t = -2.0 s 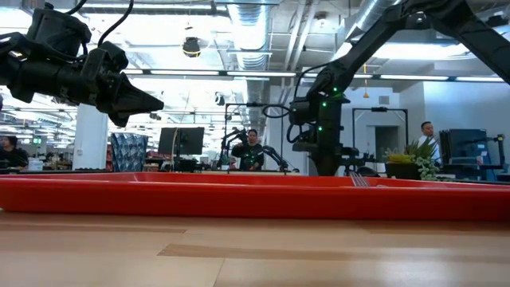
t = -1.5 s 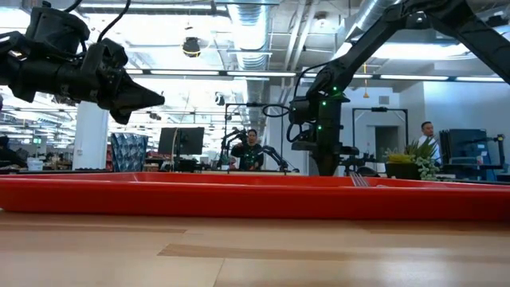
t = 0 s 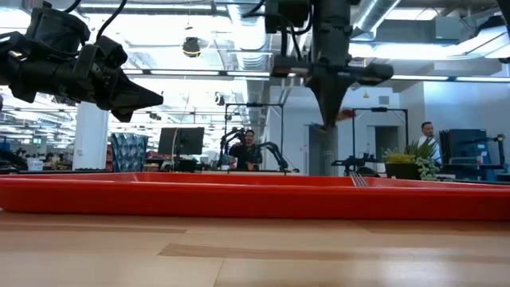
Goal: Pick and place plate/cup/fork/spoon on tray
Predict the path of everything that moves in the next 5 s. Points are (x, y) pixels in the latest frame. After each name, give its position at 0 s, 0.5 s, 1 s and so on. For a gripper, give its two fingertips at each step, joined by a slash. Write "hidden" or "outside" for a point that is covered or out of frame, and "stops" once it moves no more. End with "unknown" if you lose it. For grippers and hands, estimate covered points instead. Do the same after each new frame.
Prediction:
metal spoon with red handle: (333, 120) (341, 161) (348, 169) (353, 176) (355, 182) (355, 185) (354, 185) (354, 185) (352, 187) (355, 187) (357, 187)
robot's right gripper: (327, 127)/(327, 127) (337, 161)/(337, 161) (346, 176)/(346, 176) (351, 188)/(351, 188) (353, 187)/(353, 187) (351, 188)/(353, 188) (348, 189)/(354, 188) (349, 189)/(355, 188) (347, 189)/(356, 187) (356, 184)/(365, 182) (345, 161)/(346, 161)

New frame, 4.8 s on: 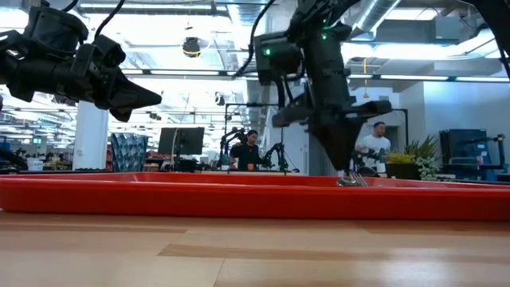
metal spoon with red handle: (357, 187) (357, 187) (357, 187) (357, 187) (355, 187) (350, 186) stops
robot's right gripper: (342, 170)/(349, 168) (366, 177)/(366, 177) (365, 178)/(366, 178) (368, 180)/(368, 180) (364, 189)/(365, 189) (360, 188)/(361, 188) (363, 179)/(374, 178) (368, 193)/(379, 191) (378, 192)/(385, 191) (387, 191)/(395, 189) (381, 192)/(397, 188)

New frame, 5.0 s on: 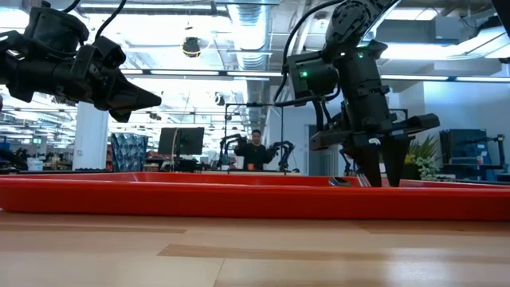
dark round plate: hidden hidden hidden hidden hidden hidden hidden hidden hidden (437, 94) (362, 112)
robot's right gripper: (381, 192)/(397, 188) (374, 174)/(389, 171) (437, 137)/(438, 137) outside outside outside outside outside outside (380, 58)/(381, 59) (319, 74)/(320, 75)

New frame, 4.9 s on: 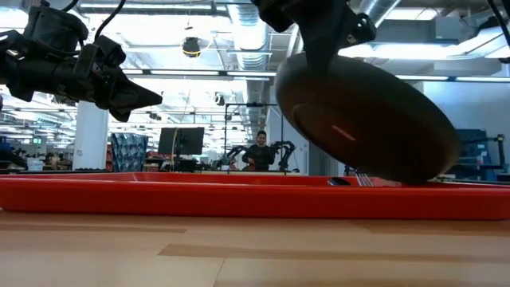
dark round plate: (367, 118) (340, 89) (309, 102) (277, 126) (251, 145) (249, 147) (246, 149) (249, 159) (252, 168) (248, 169) (246, 175)
robot's right gripper: (319, 74)/(320, 75) (316, 39)/(317, 40) (278, 81)/(277, 81) (294, 137)/(293, 137) (318, 146)/(316, 145) (307, 149)/(305, 149) (290, 150)/(289, 150) (297, 164)/(295, 164) (293, 173)/(290, 173) (292, 174)/(285, 173) (288, 174)/(282, 173)

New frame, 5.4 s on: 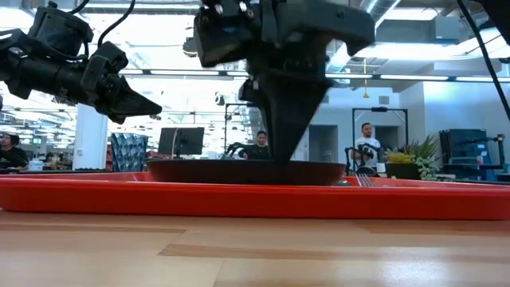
blue faceted translucent cup: (128, 155) (128, 155) (128, 155) (128, 155) (128, 155) (128, 155) (128, 155) (135, 131) (149, 118) (159, 145) (161, 148)
robot's left gripper: (161, 110)/(161, 110) (160, 113)/(160, 113) (163, 109)/(163, 109) (153, 97)/(153, 97) (128, 108)/(128, 108) (128, 127)/(130, 130) (132, 145)/(132, 148) (133, 122)/(133, 122) (136, 98)/(136, 98) (152, 126)/(152, 126) (158, 131)/(158, 131)
robot's right gripper: (284, 165)/(279, 165) (295, 132)/(293, 132) (266, 86)/(266, 86) (287, 80)/(287, 81) (292, 86)/(292, 86) (290, 70)/(290, 70) stops

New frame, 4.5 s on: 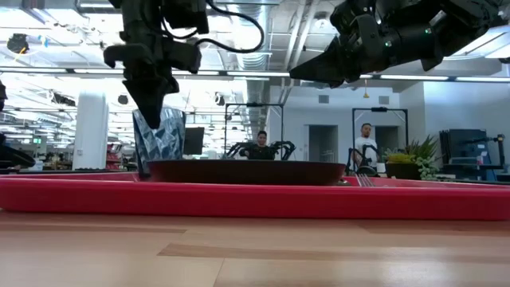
robot's left gripper: (152, 126)/(152, 126) (158, 131)/(158, 131) (158, 132)/(157, 132) (160, 132)/(158, 131) (168, 128)/(165, 127) (175, 124)/(173, 122) (179, 118)/(177, 116) (180, 86)/(179, 84) (186, 41)/(186, 40) (150, 38)/(150, 38) (137, 55)/(137, 55)
robot's right gripper: (290, 71)/(290, 71) (290, 71)/(290, 71) (290, 71)/(290, 71) (290, 71)/(290, 71) (290, 71)/(290, 71) (290, 71)/(290, 71) (290, 71)/(290, 72) (290, 72)/(290, 73) (288, 64)/(288, 64) (310, 64)/(310, 64) (349, 74)/(349, 74)

